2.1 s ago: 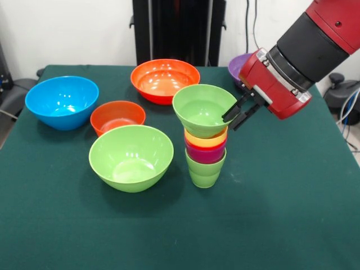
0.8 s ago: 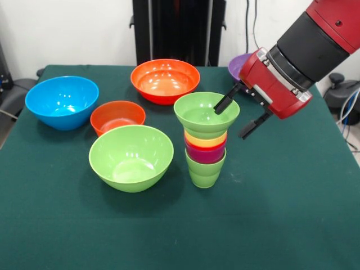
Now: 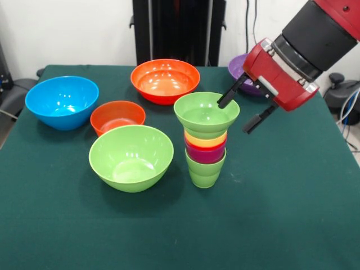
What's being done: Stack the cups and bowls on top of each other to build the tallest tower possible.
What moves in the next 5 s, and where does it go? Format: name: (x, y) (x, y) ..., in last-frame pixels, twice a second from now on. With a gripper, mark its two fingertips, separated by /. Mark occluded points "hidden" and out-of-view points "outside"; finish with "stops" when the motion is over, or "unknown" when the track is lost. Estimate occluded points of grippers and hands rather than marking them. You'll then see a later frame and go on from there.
gripper: (244, 130)/(226, 111) (256, 119)/(235, 99) (256, 100)/(233, 80) (179, 46)/(157, 28) outside outside (15, 3)/outside (79, 29)/(61, 25) (113, 47)/(91, 42) (81, 63)/(60, 58) (33, 66)/(15, 60)

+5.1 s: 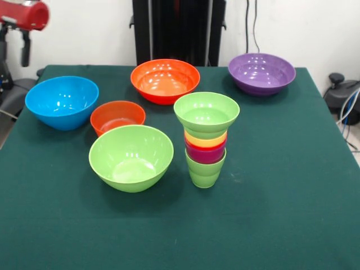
gripper: (22, 64)/(6, 59) (9, 67)/outside (33, 81)/(15, 76) (51, 86)/(33, 81) (69, 93)/(52, 86) (78, 110)/(62, 102) (76, 117)/(60, 108) (59, 105)/(43, 95) (44, 91)/(27, 81) (57, 99)/(40, 89) (74, 109)/(58, 98)

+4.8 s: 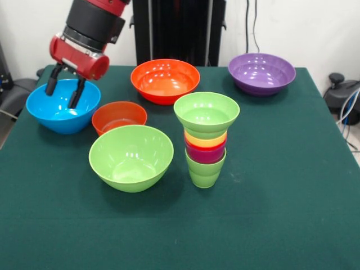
gripper: (65, 103)/(48, 93) (76, 111)/(61, 100) (76, 115)/(61, 104) (63, 114)/(50, 104) (63, 118)/(50, 108) (67, 120)/(54, 110) (56, 113)/(42, 102) (41, 101)/(27, 90) (45, 102)/(30, 91) (65, 112)/(50, 101) (72, 117)/(58, 107)

